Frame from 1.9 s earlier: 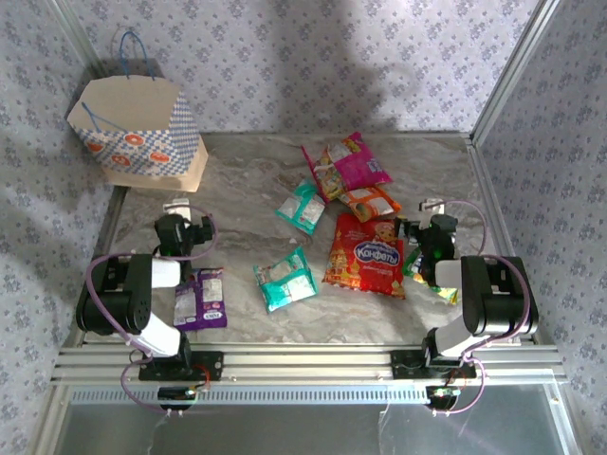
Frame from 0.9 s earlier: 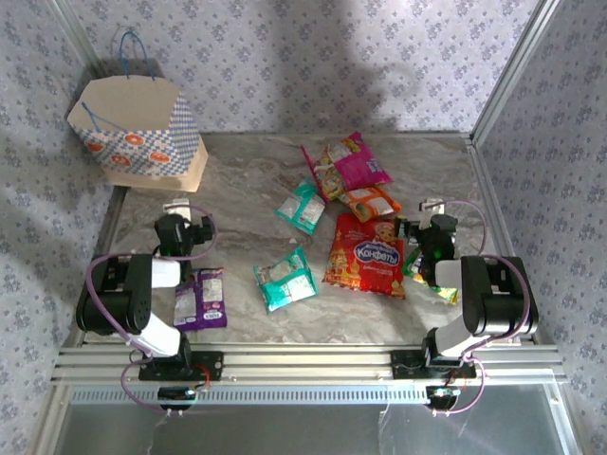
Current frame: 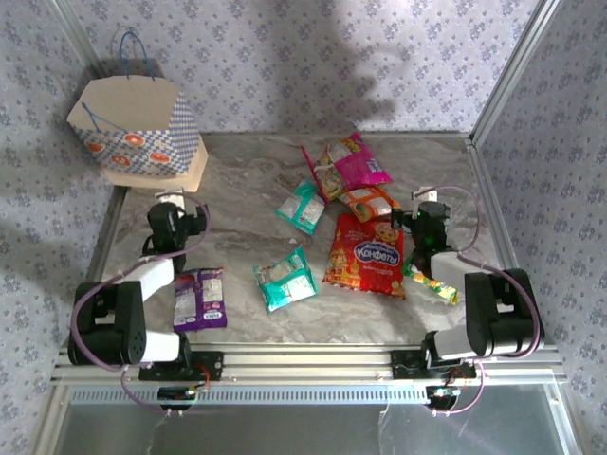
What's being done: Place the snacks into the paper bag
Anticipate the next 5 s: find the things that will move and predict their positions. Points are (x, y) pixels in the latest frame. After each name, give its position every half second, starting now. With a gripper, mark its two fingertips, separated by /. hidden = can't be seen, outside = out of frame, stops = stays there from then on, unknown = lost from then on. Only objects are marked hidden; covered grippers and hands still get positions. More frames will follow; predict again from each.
blue checkered paper bag: (138, 133) (138, 133) (138, 133) (138, 133) (138, 133) (138, 133) (138, 133) (139, 133) (161, 136) (201, 143) (224, 155)
robot's left gripper: (165, 211)/(199, 206) (147, 183)/(182, 172) (131, 157)/(163, 137) (130, 146)/(151, 120) (135, 139)/(150, 113) (137, 144)/(149, 120) (142, 145)/(149, 129) (149, 145)/(150, 144) (156, 149)/(156, 149) (184, 149)/(184, 149) (192, 165)/(192, 165)
robot's right gripper: (401, 208)/(434, 208) (395, 185)/(430, 183) (381, 178)/(416, 172) (381, 176)/(417, 170) (379, 177)/(415, 171) (377, 179)/(413, 171) (375, 179)/(410, 171) (372, 180)/(408, 171) (373, 182)/(409, 174) (389, 172)/(426, 173) (402, 179)/(438, 187)

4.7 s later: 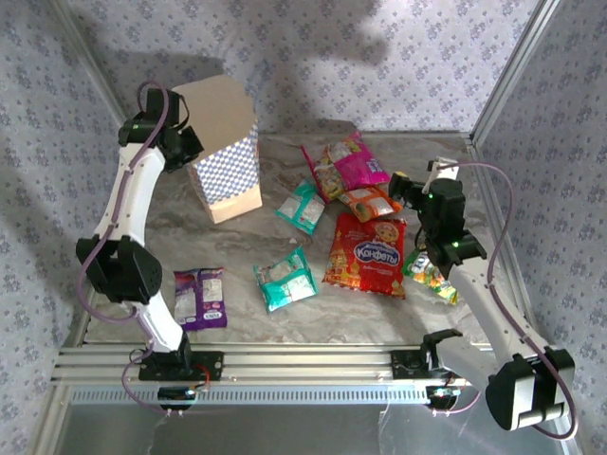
blue checkered paper bag: (219, 147) (228, 160) (233, 169) stops
robot's left gripper: (189, 155)/(189, 155) (195, 173)/(195, 173) (198, 177)/(198, 177) (197, 181)/(207, 179) (188, 177)/(206, 174) (170, 181)/(191, 176) (172, 235)/(194, 225) (174, 288)/(199, 271) (189, 300)/(220, 284) (194, 303)/(225, 291) (193, 311)/(223, 298)
robot's right gripper: (400, 175)/(437, 182) (399, 183)/(435, 189) (385, 191)/(422, 191) (373, 192)/(410, 188) (366, 193)/(402, 186) (345, 181)/(381, 171) (313, 180)/(347, 165) (306, 184)/(339, 167) (306, 187)/(338, 168) (310, 192)/(342, 173) (311, 194)/(343, 175)

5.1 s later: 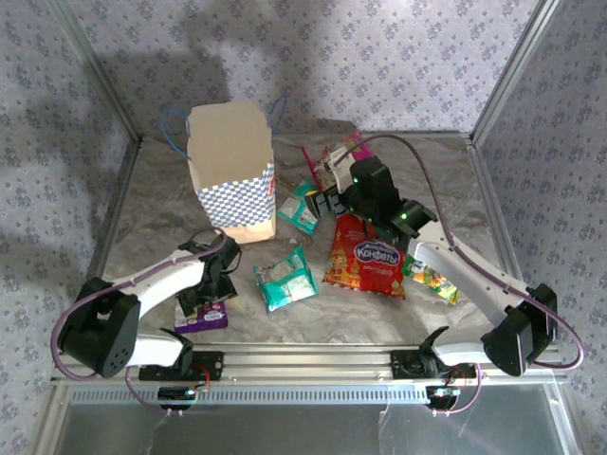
purple snack packet: (200, 300) (204, 297) (202, 291) (194, 279) (182, 259) (169, 238) (168, 215) (169, 192) (175, 175) (181, 167) (186, 158)
robot's left gripper: (194, 311)/(223, 298) (203, 307)/(218, 300) (205, 305)/(209, 303) (199, 289)/(202, 288) (186, 269)/(189, 268) (170, 249)/(174, 248) (169, 221)/(172, 221) (169, 199)/(172, 198) (176, 182)/(179, 181) (183, 177)/(186, 176) (189, 165)/(192, 164)
robot's right gripper: (311, 194)/(343, 175) (311, 193)/(344, 174) (311, 193)/(343, 174) (307, 182)/(340, 164) (291, 159)/(322, 143) (280, 135)/(307, 125) (277, 119)/(298, 116) (273, 117)/(293, 116) (276, 117)/(289, 117) (277, 118)/(283, 118) (279, 138)/(282, 139)

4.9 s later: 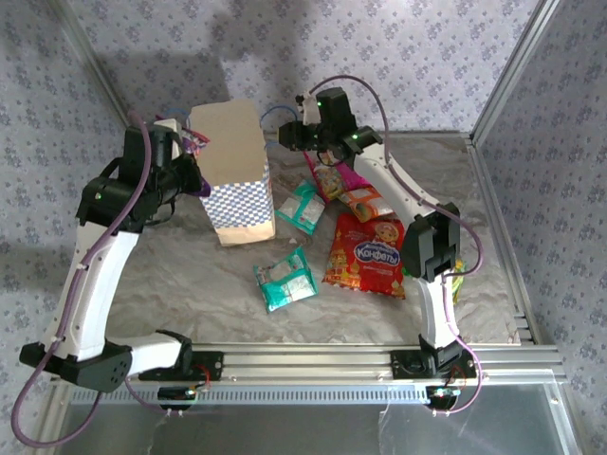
purple snack packet: (185, 159) (195, 149) (210, 135) (222, 127) (231, 133) (232, 140) (231, 143) (235, 153) (240, 167) (246, 182) (247, 184)
robot's left gripper: (188, 167)/(191, 167) (197, 156)/(200, 156) (213, 144)/(216, 144) (223, 131)/(226, 130) (234, 136)/(236, 135) (234, 146)/(236, 146) (233, 151)/(236, 150) (228, 154)/(237, 151) (228, 154)/(240, 150) (212, 140)/(229, 135) (164, 169)/(184, 161)

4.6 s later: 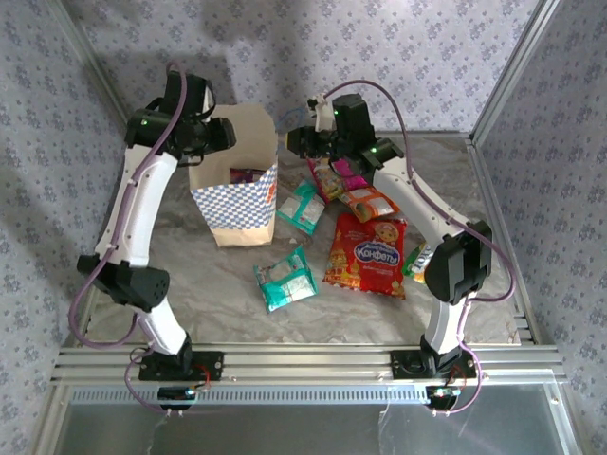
robot's left gripper: (210, 142)/(227, 138) (161, 171)/(180, 163) (164, 169)/(181, 160) (171, 157)/(185, 148) (174, 152)/(184, 144) (177, 154)/(180, 151) (182, 159)/(191, 151) (188, 164)/(199, 156) (193, 170)/(200, 165) stops
robot's right gripper: (286, 140)/(288, 140) (286, 140)/(289, 140) (289, 139)/(293, 139) (298, 147)/(303, 147) (313, 163)/(318, 163) (320, 188)/(326, 187) (322, 195)/(329, 195) (323, 198)/(329, 198) (318, 209)/(333, 208) (300, 238)/(320, 235) (291, 250)/(313, 244)

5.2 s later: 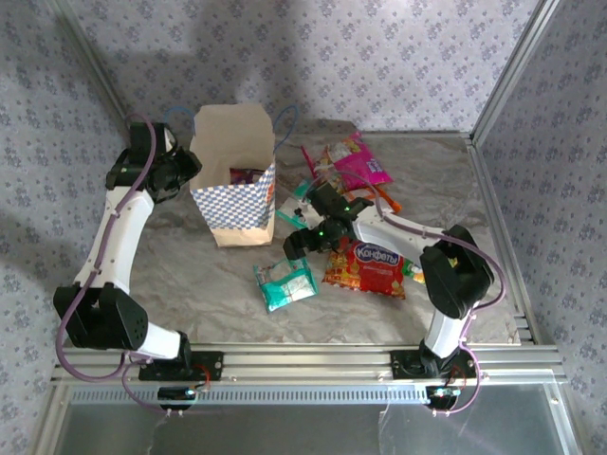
teal snack packet: (285, 281) (285, 281) (285, 281) (286, 281) (287, 278) (292, 272) (295, 262) (298, 248) (304, 234) (306, 225) (306, 219)
robot's left gripper: (190, 168)/(195, 164) (190, 168)/(195, 164) (189, 168)/(194, 164) (188, 167)/(193, 164) (188, 167)/(193, 164) (188, 167)/(192, 164) (187, 166)/(193, 161) (188, 161)/(194, 156) (186, 155)/(190, 150) (185, 149)/(187, 145) (186, 154)/(191, 148)
robot's right gripper: (289, 255)/(311, 249) (287, 266)/(311, 259) (286, 276)/(310, 268) (289, 274)/(301, 270) (293, 271)/(297, 270) (298, 263)/(302, 262) (300, 254)/(303, 253) (305, 238)/(308, 237) (313, 224)/(316, 223) (314, 216)/(318, 215) (315, 210)/(318, 209)

